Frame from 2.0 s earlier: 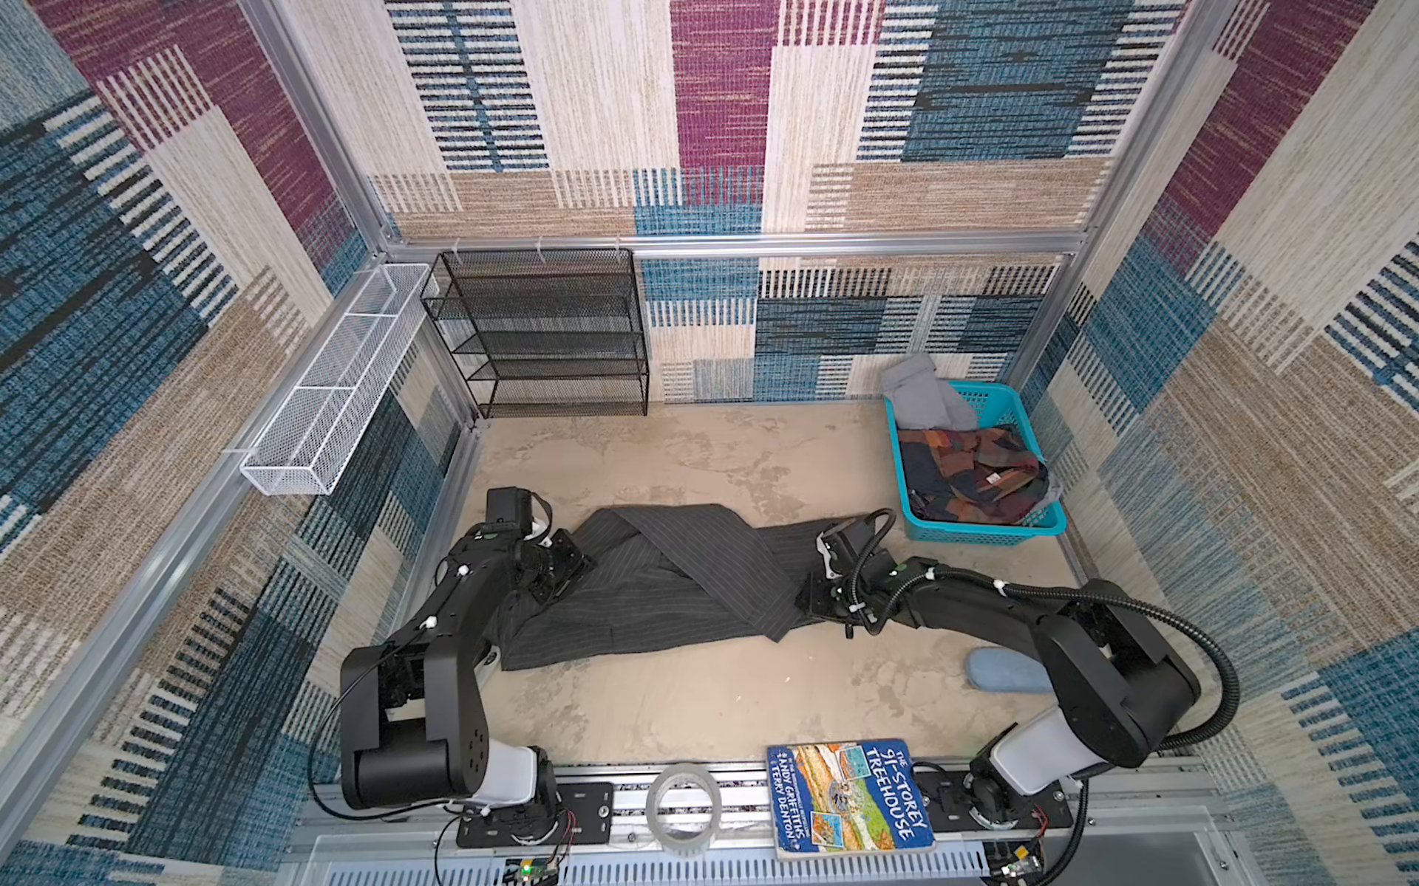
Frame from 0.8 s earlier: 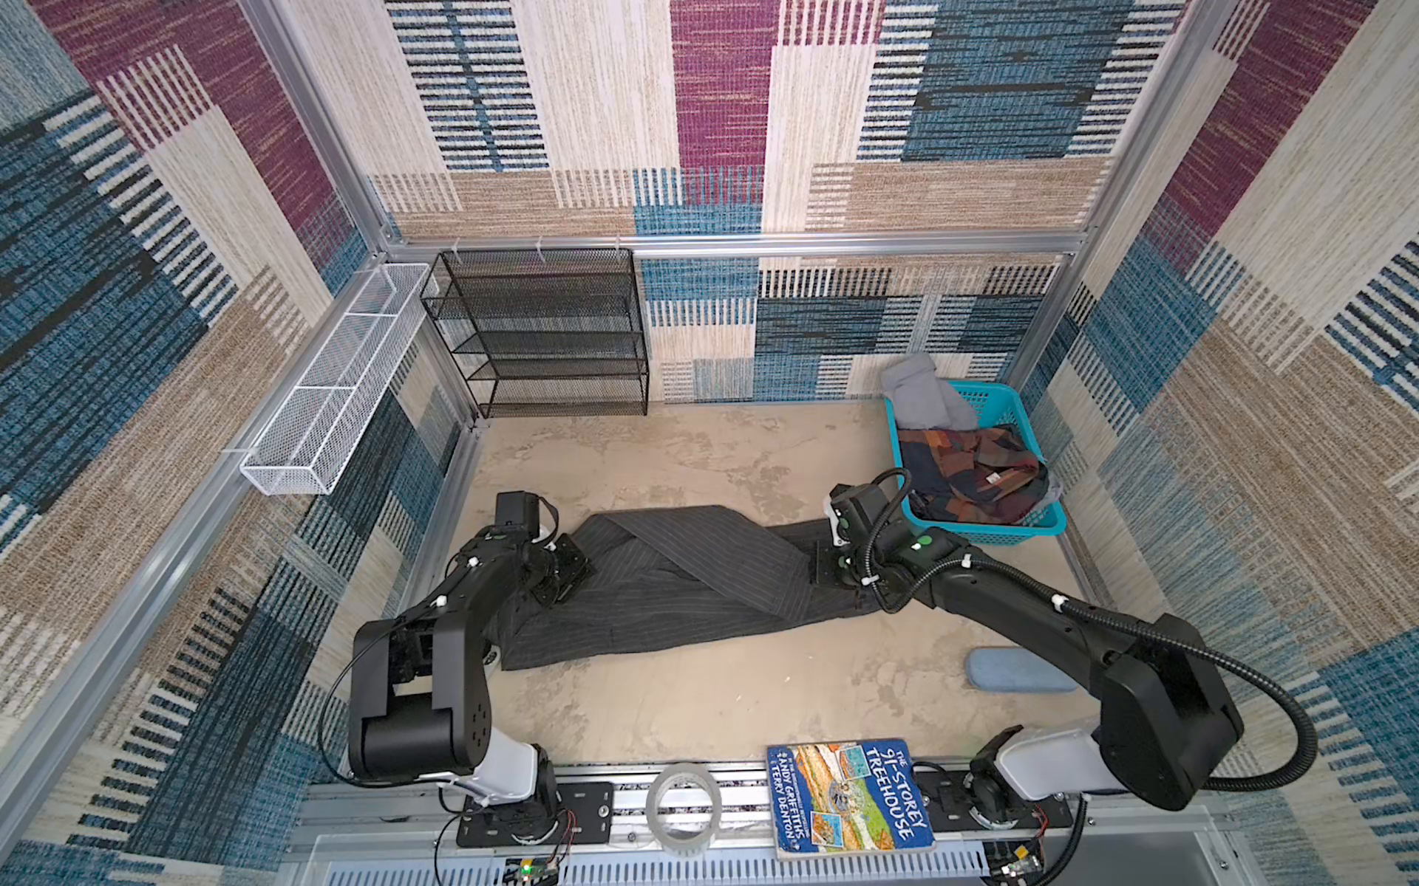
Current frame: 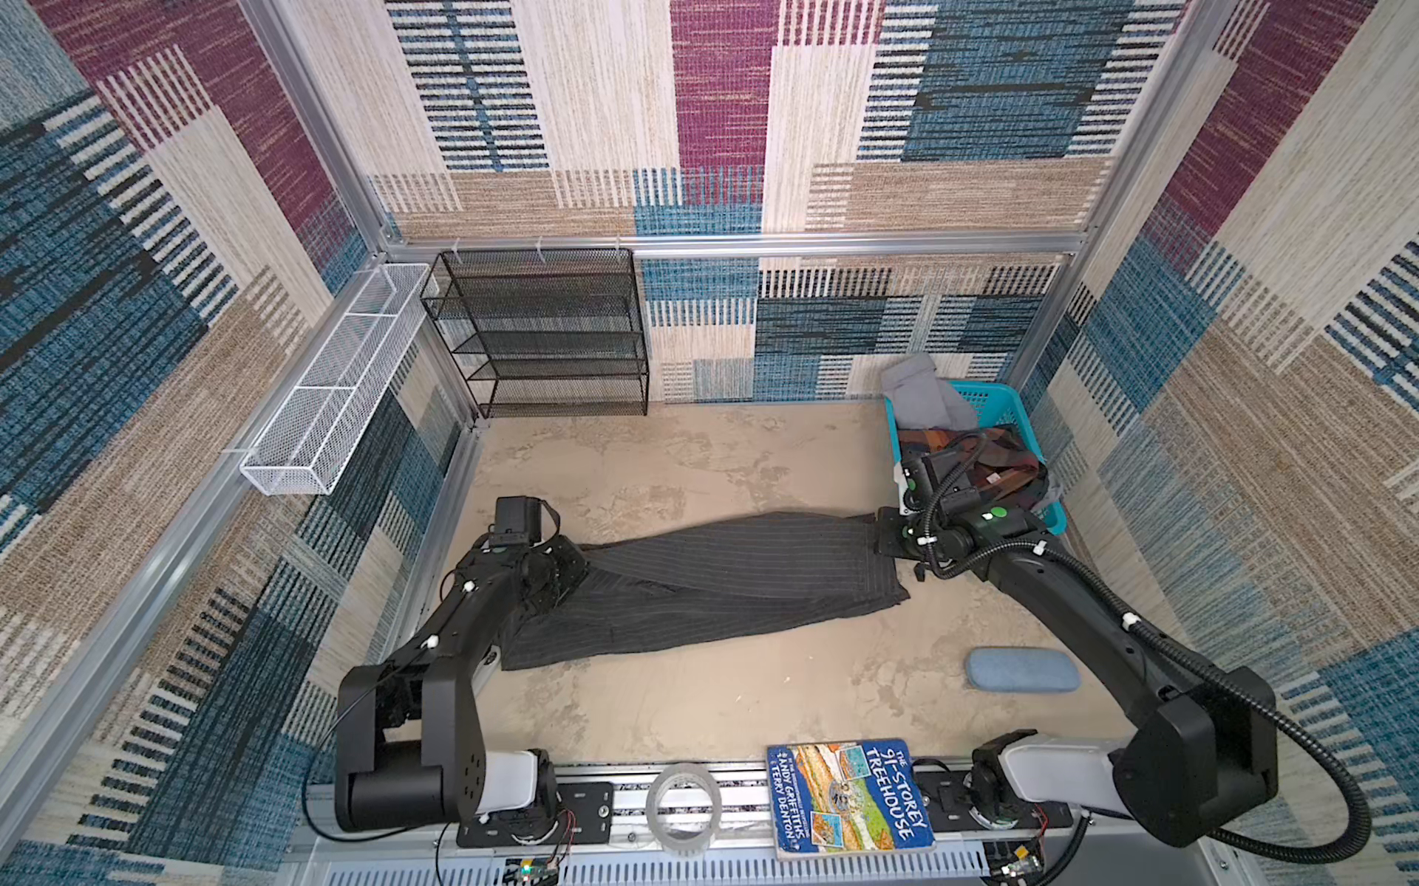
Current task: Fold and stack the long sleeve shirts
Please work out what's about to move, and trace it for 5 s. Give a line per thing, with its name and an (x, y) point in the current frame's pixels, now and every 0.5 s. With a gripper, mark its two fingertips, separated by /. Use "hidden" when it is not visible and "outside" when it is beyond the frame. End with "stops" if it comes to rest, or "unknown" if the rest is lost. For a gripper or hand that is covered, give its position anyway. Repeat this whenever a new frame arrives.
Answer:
robot's left gripper: (579, 580)/(588, 570) (557, 575)/(568, 563) (546, 572)/(562, 554) (566, 543)/(575, 533) (556, 587)/(563, 580) (521, 593)/(530, 581) (556, 565)/(566, 551) (556, 561)/(558, 559) (533, 566)/(542, 553) (534, 536)/(544, 521) (559, 581)/(571, 565)
robot's right gripper: (881, 535)/(883, 535) (875, 556)/(877, 556) (865, 526)/(887, 527) (789, 527)/(802, 527) (786, 563)/(795, 564) (805, 560)/(815, 561) (799, 541)/(810, 542) (808, 546)/(814, 547) (810, 537)/(815, 539) (805, 541)/(816, 544) (832, 545)/(844, 546)

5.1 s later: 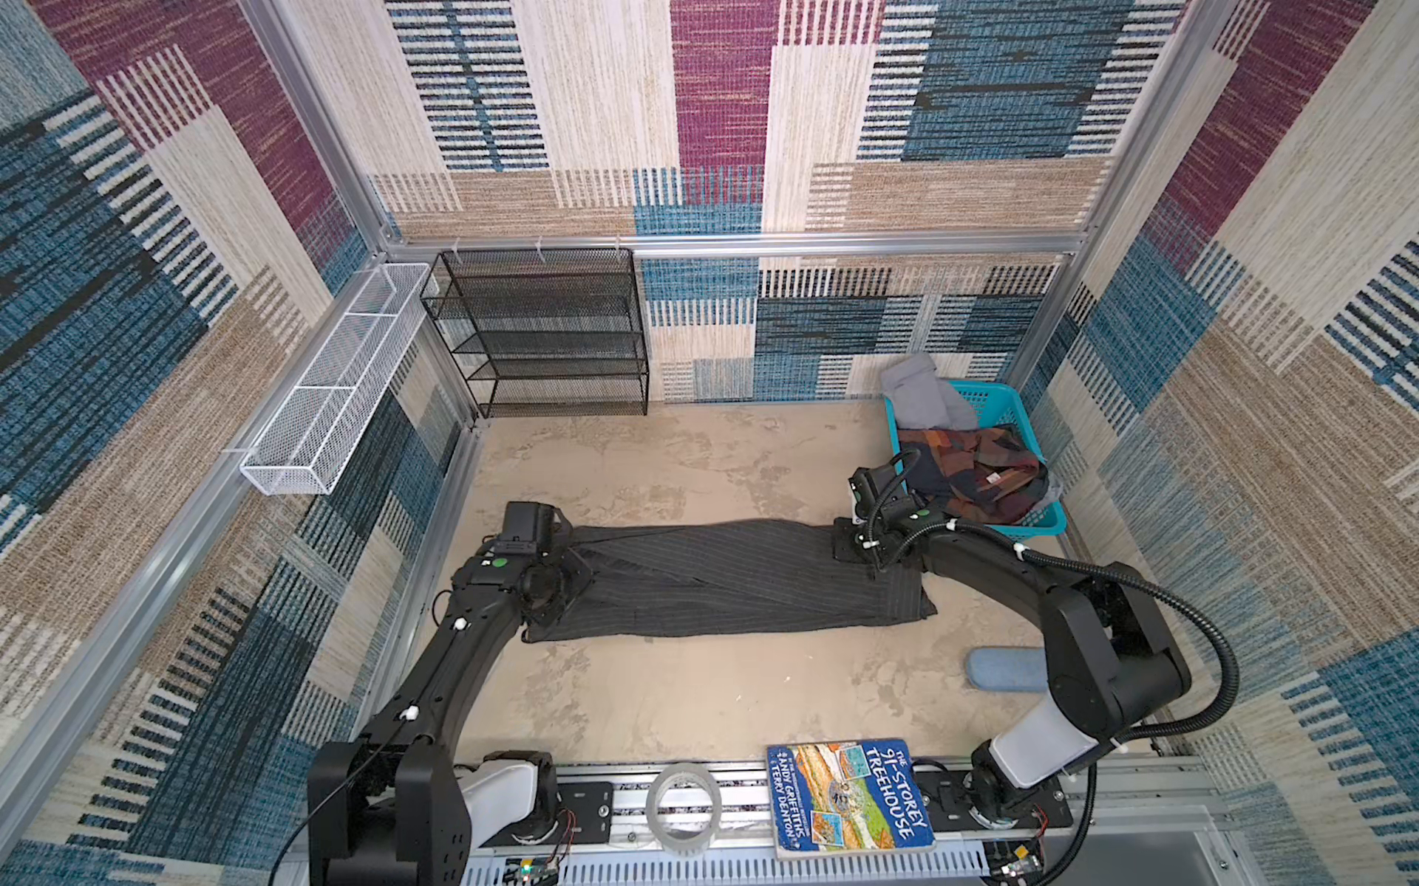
robot's left gripper: (577, 596)/(589, 581) (609, 618)/(618, 607) (631, 555)/(638, 546) (619, 521)/(631, 512) (588, 507)/(604, 498) (601, 506)/(606, 504) (619, 485)/(627, 481) (651, 469)/(664, 462) (649, 492)/(656, 488) (702, 474)/(708, 472) (710, 465)/(717, 463)
robot's right gripper: (834, 544)/(846, 546) (838, 566)/(850, 567) (822, 572)/(833, 573) (765, 608)/(776, 608) (772, 608)/(785, 607) (779, 619)/(791, 617) (769, 608)/(781, 608) (774, 612)/(785, 611) (769, 608)/(780, 608) (769, 611)/(779, 611) (753, 624)/(763, 624)

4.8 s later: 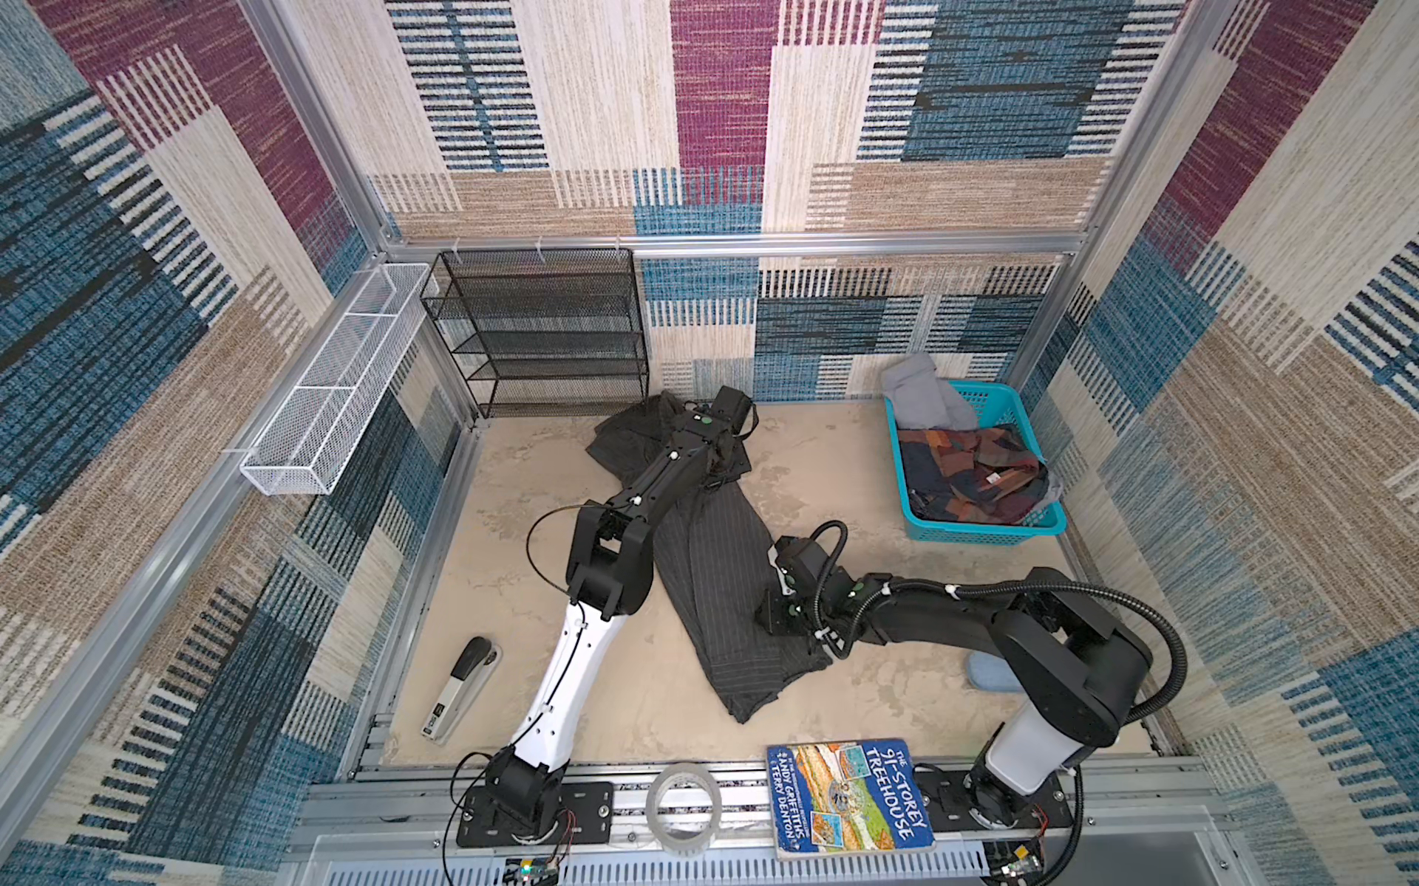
dark grey pinstriped shirt: (718, 556) (716, 558) (706, 558) (709, 566) (718, 574) (719, 581) (743, 584) stops
robot's left gripper: (723, 475)/(729, 473) (707, 453)/(714, 451) (678, 463)/(696, 457) (648, 474)/(667, 467) (600, 494)/(604, 491) (619, 473)/(619, 473) (662, 471)/(669, 467) (655, 474)/(664, 469) (676, 487)/(682, 484) (679, 483)/(685, 480) (659, 466)/(678, 457)
robot's right gripper: (757, 620)/(767, 620) (755, 626)/(765, 626) (743, 620)/(753, 620) (752, 626)/(761, 627) (730, 560)/(743, 559) (694, 534)/(702, 533) (749, 547)/(756, 548) (739, 475)/(750, 475) (753, 438)/(760, 439) (738, 448)/(746, 449) (751, 434)/(773, 437)

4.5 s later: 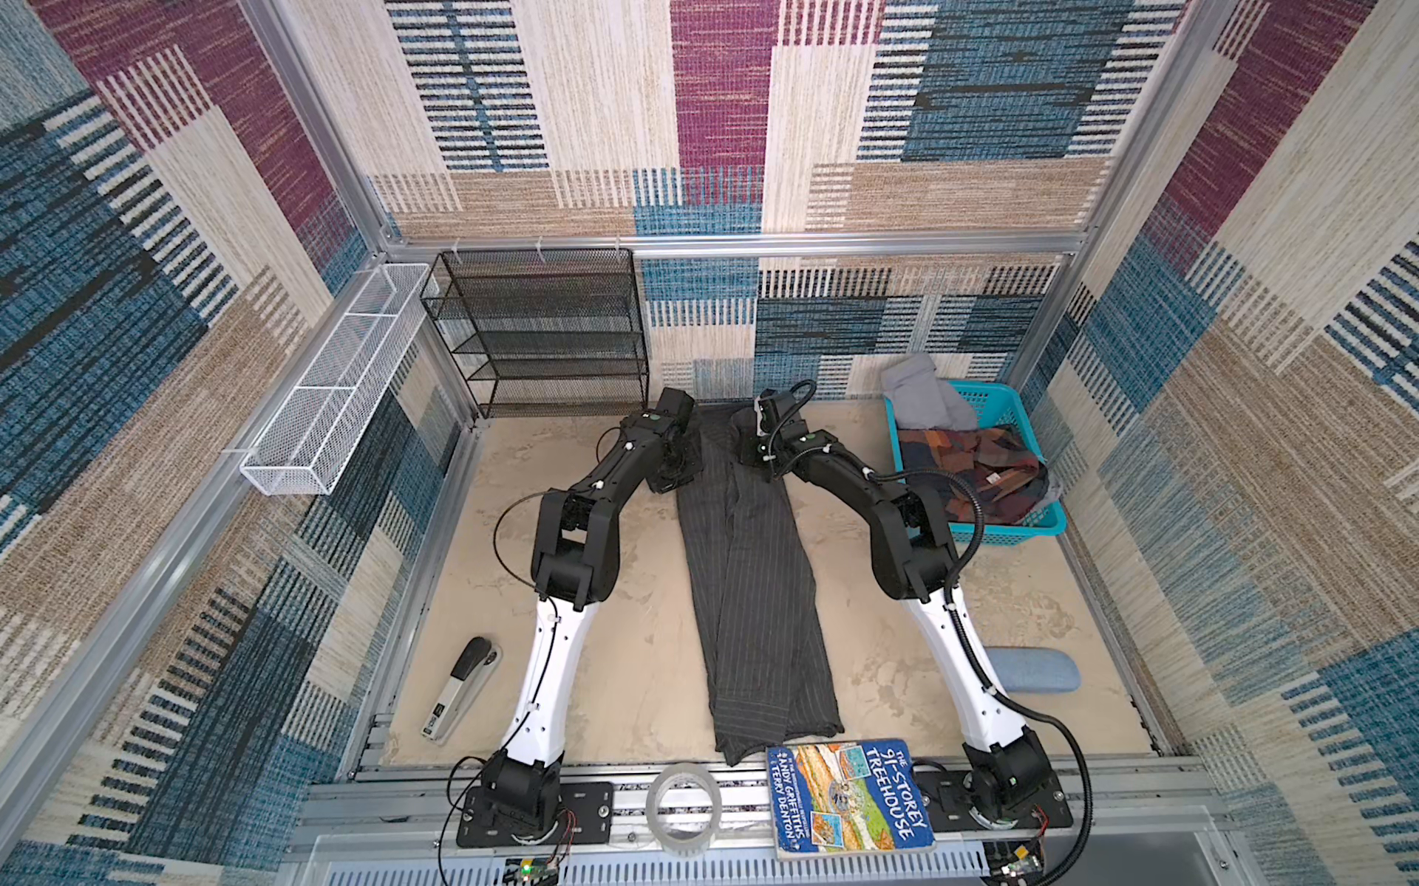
dark grey pinstriped shirt: (749, 583) (750, 581) (751, 579) (752, 578) (752, 578) (752, 578) (751, 576) (747, 560) (737, 525) (733, 499) (730, 491)
robot's left gripper: (679, 482)/(685, 480) (656, 470)/(676, 461) (646, 603)/(678, 590) (671, 687)/(710, 667) (697, 706)/(732, 687) (718, 717)/(742, 704) (726, 710)/(734, 706) (736, 675)/(737, 674) (723, 615)/(725, 613) (717, 550)/(718, 548) (710, 527)/(711, 526)
robot's right gripper: (738, 447)/(747, 449) (755, 435)/(778, 437) (801, 592)/(831, 595) (814, 665)/(845, 674) (807, 682)/(834, 694) (802, 692)/(824, 702) (808, 697)/(821, 704) (794, 667)/(800, 669) (787, 603)/(793, 605) (771, 544)/(775, 546) (756, 512)/(759, 513)

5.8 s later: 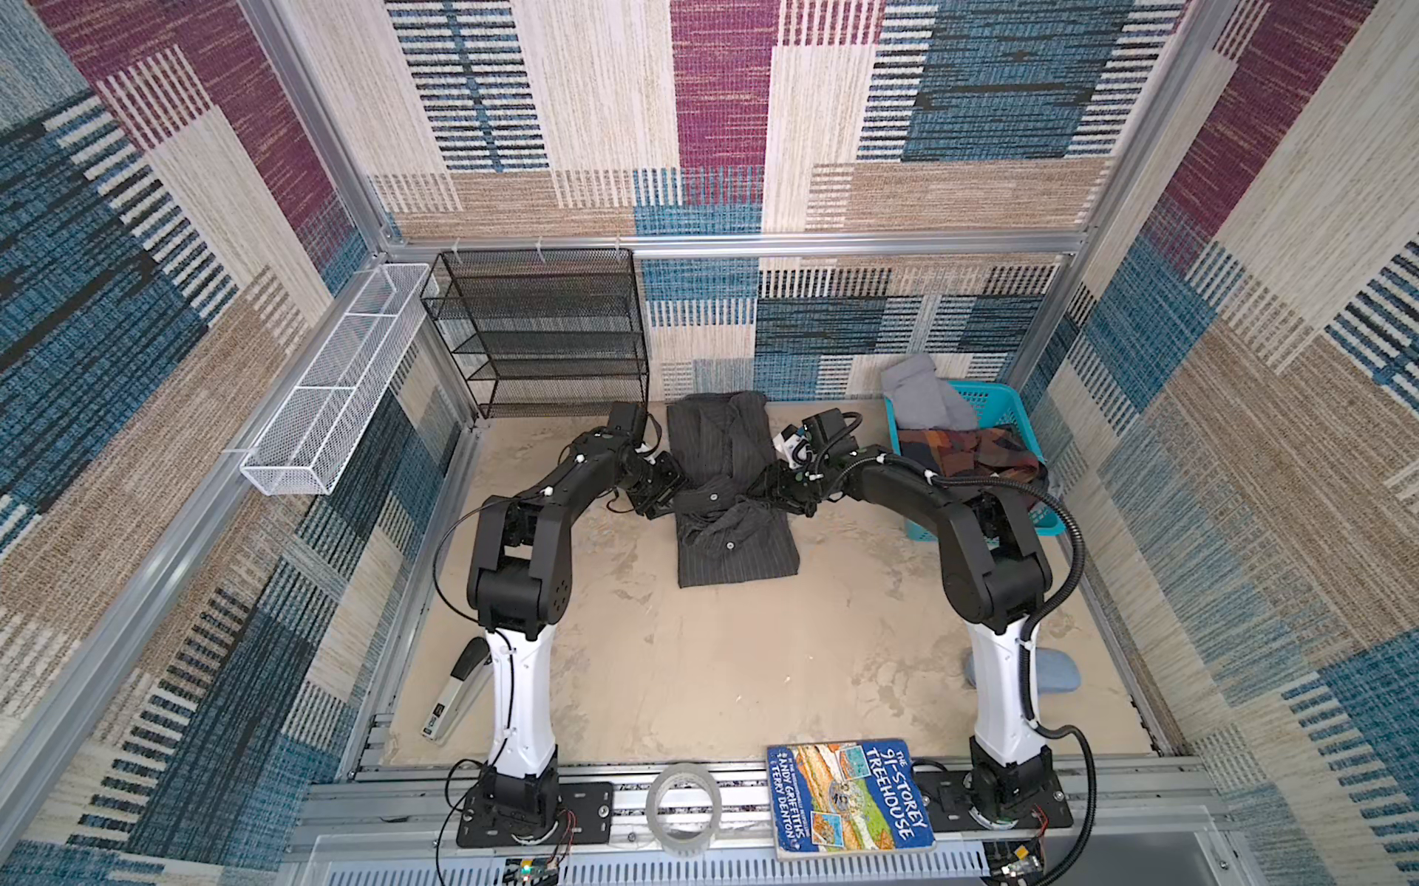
robot's left gripper: (678, 507)/(699, 487) (657, 481)/(678, 459) (615, 503)/(637, 479) (597, 521)/(618, 496) (583, 525)/(604, 499) (603, 535)/(614, 519) (639, 527)/(646, 518) (635, 528)/(643, 519) (632, 531)/(640, 522) (629, 543)/(637, 534) (639, 544)/(646, 535)
robot's right gripper: (747, 493)/(763, 501) (757, 482)/(780, 491) (721, 526)/(735, 525) (700, 559)/(710, 558) (707, 473)/(716, 473) (735, 474)/(746, 474) (762, 534)/(771, 534) (757, 521)/(764, 521) (737, 480)/(744, 480) (714, 453)/(723, 452) (750, 493)/(758, 492)

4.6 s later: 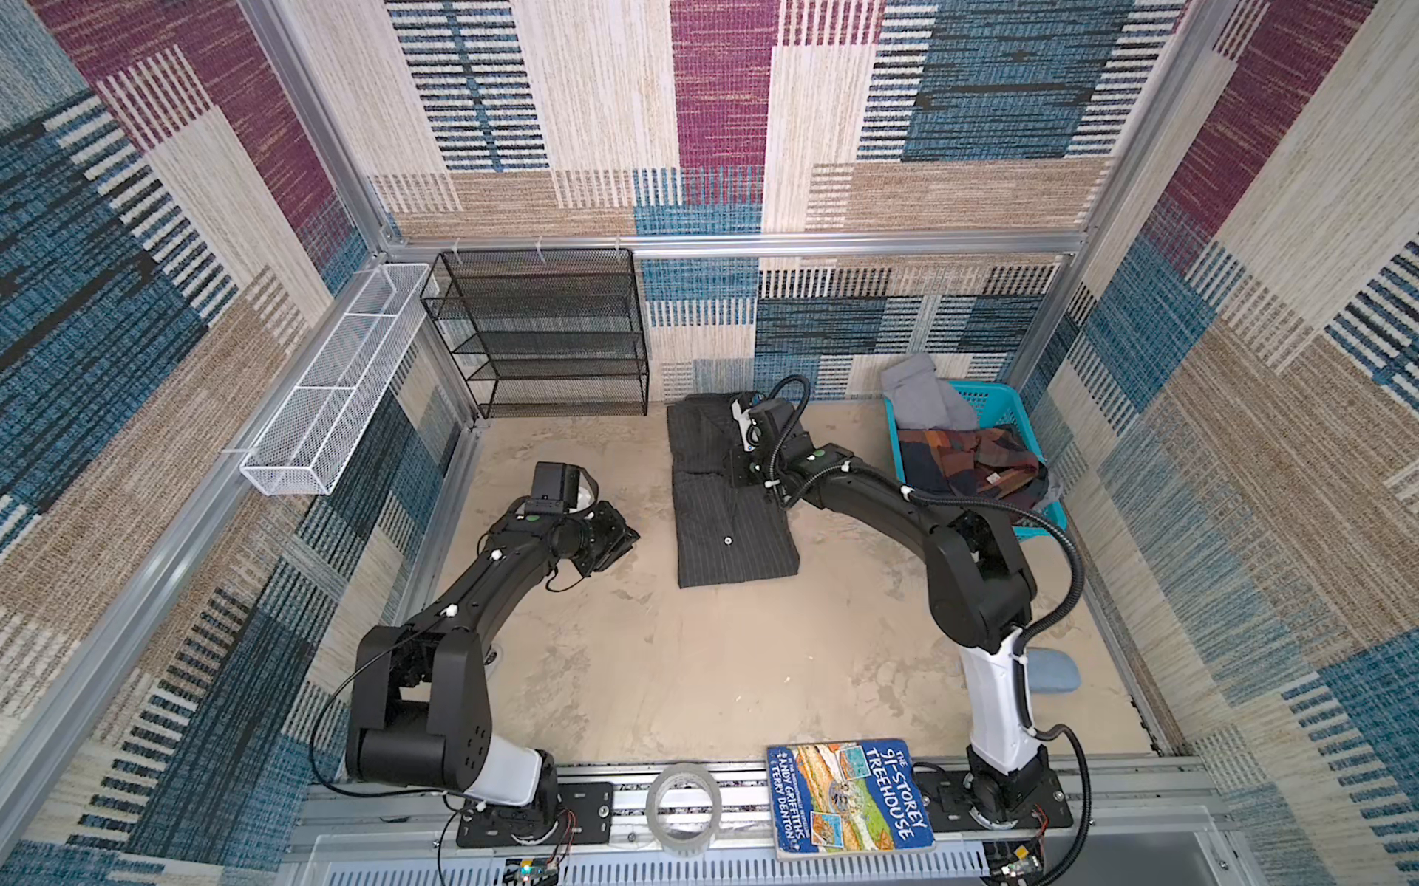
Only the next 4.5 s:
dark grey pinstriped shirt: (730, 490) (730, 490) (730, 490) (730, 490) (730, 490) (730, 490) (737, 507) (745, 525) stops
robot's left gripper: (631, 544)/(639, 535) (639, 543)/(646, 535) (639, 546)/(647, 537) (632, 563)/(648, 544) (661, 590)/(686, 571) (681, 590)/(702, 576) (680, 577)/(693, 568) (608, 567)/(629, 547) (632, 609)/(653, 583) (660, 601)/(678, 575)
robot's right gripper: (725, 460)/(734, 459) (745, 491)/(753, 489) (715, 477)/(722, 475) (722, 458)/(737, 456) (772, 540)/(802, 539) (767, 557)/(792, 559) (768, 582)/(775, 583) (709, 606)/(730, 606) (745, 519)/(757, 519) (750, 541)/(757, 540)

